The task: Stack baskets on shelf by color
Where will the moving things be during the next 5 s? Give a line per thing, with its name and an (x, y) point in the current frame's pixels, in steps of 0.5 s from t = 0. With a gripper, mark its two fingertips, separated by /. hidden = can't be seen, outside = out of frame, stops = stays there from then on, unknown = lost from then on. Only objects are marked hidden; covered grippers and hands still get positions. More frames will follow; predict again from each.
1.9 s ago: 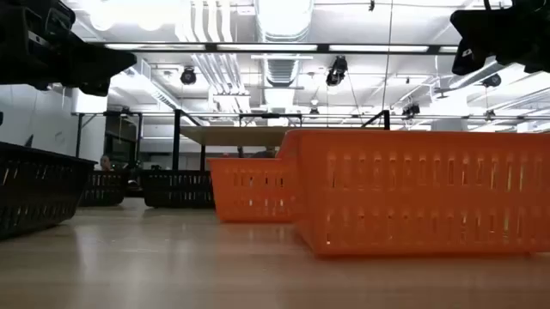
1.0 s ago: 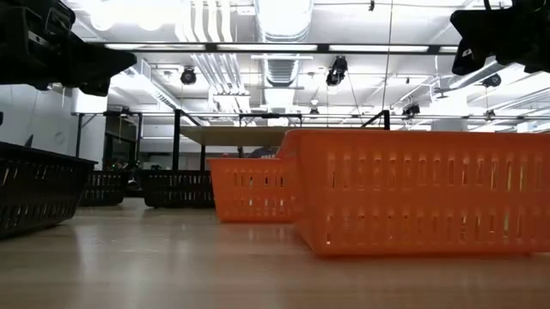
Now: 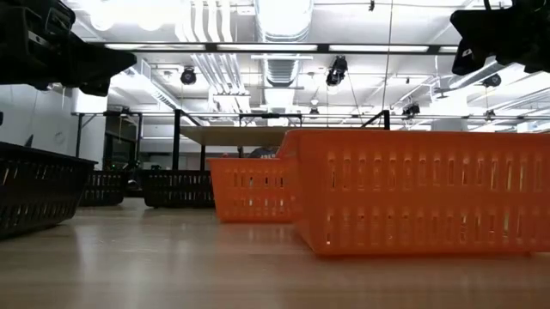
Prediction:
robot's left gripper: (135, 62)/(135, 62) (135, 62)/(135, 62) (135, 62)/(135, 62) (135, 62)/(134, 62) (127, 13)/(127, 13) outside outside outside outside outside outside
robot's right gripper: (439, 32)/(439, 32) (439, 32)/(439, 32) (439, 32)/(439, 32) (436, 23)/(436, 23) (421, 32)/(421, 32) (408, 22)/(408, 22) (368, 19)/(368, 19) (344, 25)/(344, 25) (356, 62)/(356, 63) (368, 87)/(365, 92) (416, 126)/(406, 132)

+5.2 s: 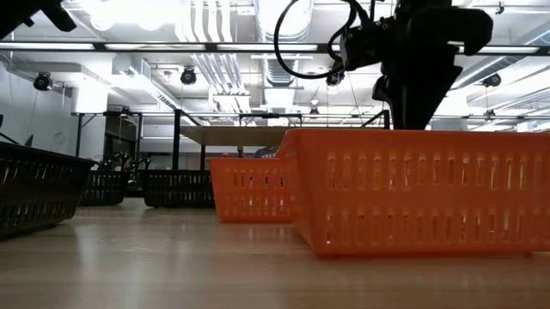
orange plastic basket: hidden hidden hidden hidden hidden hidden (285, 10) (277, 7) (273, 69) (276, 81) (270, 93)
robot's right gripper: (414, 126)/(405, 132) (401, 124)/(394, 130) (408, 161)/(400, 164) (405, 163)/(403, 164) (377, 126)/(377, 126) (353, 62)/(353, 63) outside outside (273, 59)/(273, 59) (275, 67)/(275, 67) (267, 92)/(267, 92)

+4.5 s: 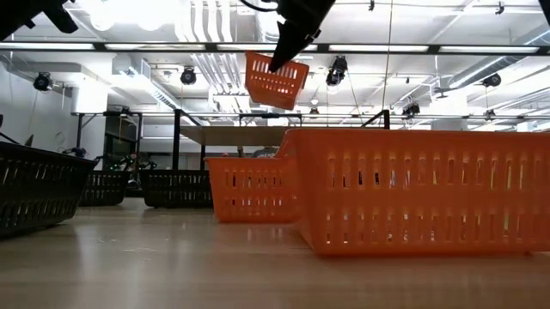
orange plastic basket: (276, 81) (270, 93) (264, 106) (263, 111) (263, 112) (263, 112) (263, 112) (255, 112) (244, 113) (234, 113) (226, 113)
robot's right gripper: (275, 67)/(275, 67) (267, 92)/(267, 92) (263, 90)/(263, 89) (262, 90)/(263, 88) (285, 84)/(286, 82) (299, 99)/(299, 99) (298, 102)/(298, 102) (280, 103)/(280, 103) (274, 116)/(274, 116) (261, 108)/(261, 108) (263, 106)/(263, 106)

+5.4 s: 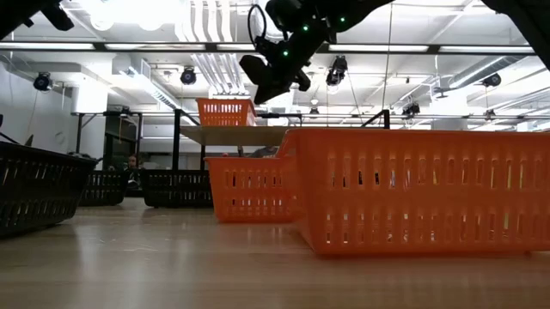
robot's right gripper: (258, 101)/(258, 101) (255, 111)/(255, 111) (256, 98)/(256, 98) (251, 79)/(251, 79) (250, 66)/(252, 68) (182, 60)/(193, 69) (148, 88)/(162, 95) (153, 125)/(169, 130) (153, 150)/(170, 156) (148, 165)/(165, 171) (153, 168)/(166, 172)

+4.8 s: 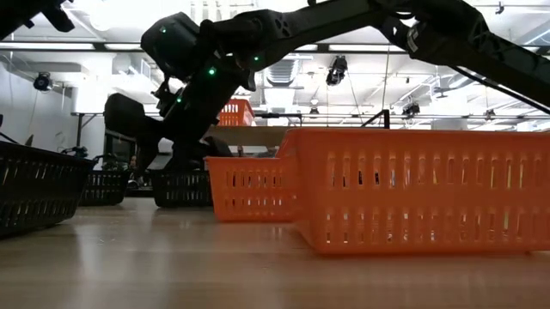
black plastic basket: (189, 188) (180, 186) (178, 157) (187, 63) (220, 14) (254, 23) (262, 48) (261, 54) (265, 64) (285, 88) (283, 106)
robot's right gripper: (148, 165)/(165, 171) (152, 168)/(157, 170) (178, 117)/(179, 118) (212, 2)/(212, 2) outside (270, 3)/(270, 3) (275, 27)/(275, 27) (269, 36)/(269, 36) (278, 36)/(278, 36) (294, 80)/(294, 80) (288, 91)/(288, 91)

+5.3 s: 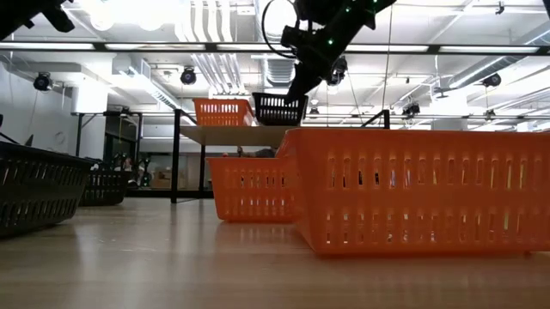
robot's right gripper: (286, 100)/(286, 100) (288, 102)/(288, 102) (290, 103)/(290, 103) (290, 103)/(290, 103) (292, 101)/(292, 100) (279, 56)/(281, 58) (279, 20)/(282, 26) (394, 85)/(405, 89) (465, 104)/(466, 107) (537, 109)/(526, 114) outside

